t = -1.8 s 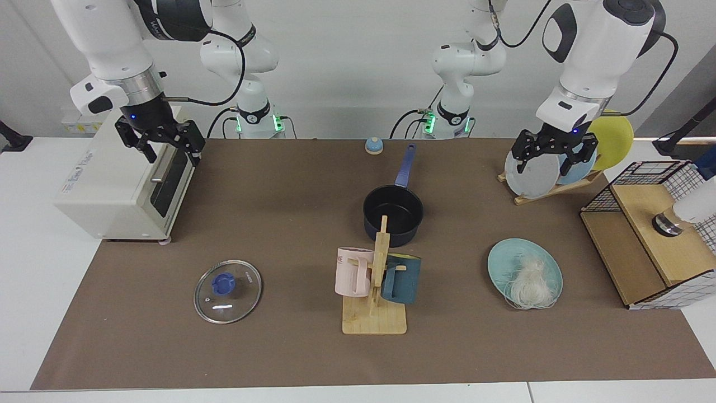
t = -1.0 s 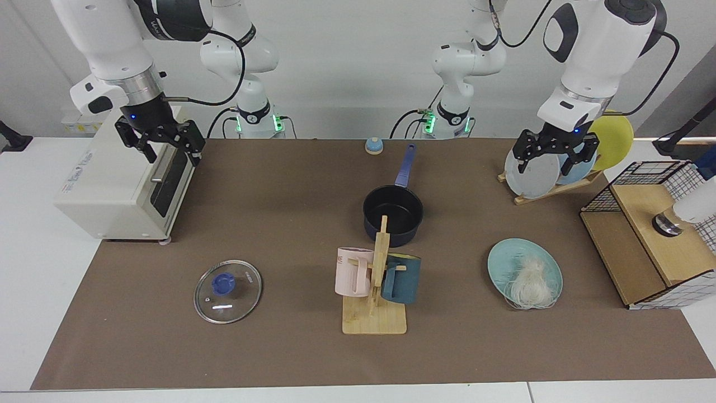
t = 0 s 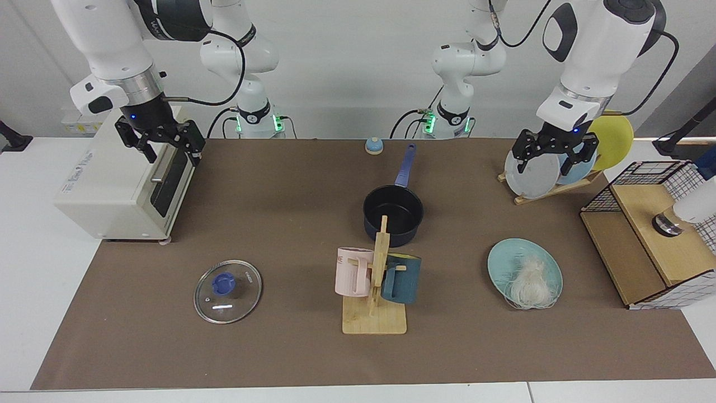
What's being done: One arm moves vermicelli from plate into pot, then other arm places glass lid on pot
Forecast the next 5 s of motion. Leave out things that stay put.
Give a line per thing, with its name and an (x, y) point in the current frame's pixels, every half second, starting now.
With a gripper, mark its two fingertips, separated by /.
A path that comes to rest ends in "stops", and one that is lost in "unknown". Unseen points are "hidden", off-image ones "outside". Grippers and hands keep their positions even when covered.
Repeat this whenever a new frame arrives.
white vermicelli bundle: (531, 283) (531, 283) (531, 283) (531, 283) (531, 283) (532, 285) (533, 289) (542, 286) (525, 261) (476, 236) (413, 217)
robot's left gripper: (521, 171)/(561, 173) (529, 193)/(569, 195) (528, 234)/(566, 235) (517, 273)/(550, 274) (514, 277)/(547, 278) (516, 282)/(550, 283) (515, 289)/(545, 289) (528, 289)/(544, 289) (526, 249)/(543, 250) (470, 233)/(485, 234) (398, 214)/(412, 213)
robot's right gripper: (157, 162)/(197, 165) (157, 162)/(197, 165) (157, 162)/(197, 165) (158, 162)/(198, 165) (157, 168)/(198, 170) (160, 206)/(200, 210) (171, 248)/(211, 251) (193, 278)/(230, 280) (203, 288)/(239, 289) (204, 291)/(239, 292) (208, 291)/(239, 291)

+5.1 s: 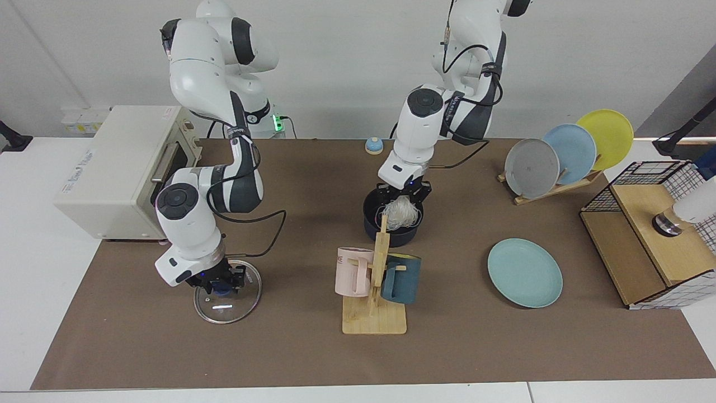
glass lid with blue knob: (228, 291) (227, 291) (222, 280) (210, 206) (277, 184) (343, 180) (381, 192) (392, 206) stops
robot's left gripper: (391, 211)/(405, 210) (392, 217)/(405, 216) (406, 214)/(437, 210) (490, 221)/(524, 220) (499, 215)/(534, 215) (513, 193)/(550, 191) (514, 180)/(551, 179) (521, 178)/(560, 180) stops
robot's right gripper: (211, 292)/(236, 292) (213, 292)/(234, 292) (207, 278)/(229, 278) (195, 205)/(219, 205) (261, 178)/(283, 180) (333, 173)/(354, 175) (379, 190)/(398, 192) (386, 202)/(405, 204) stops

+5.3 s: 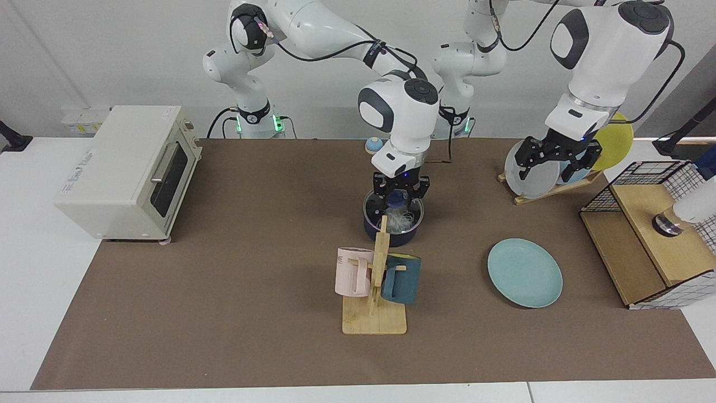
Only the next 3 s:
robot's right gripper: (385, 204)/(407, 206) (371, 200)/(404, 203) (290, 184)/(328, 189) (197, 191)/(236, 199) (174, 199)/(212, 205) (186, 183)/(221, 188) (173, 182)/(209, 188)

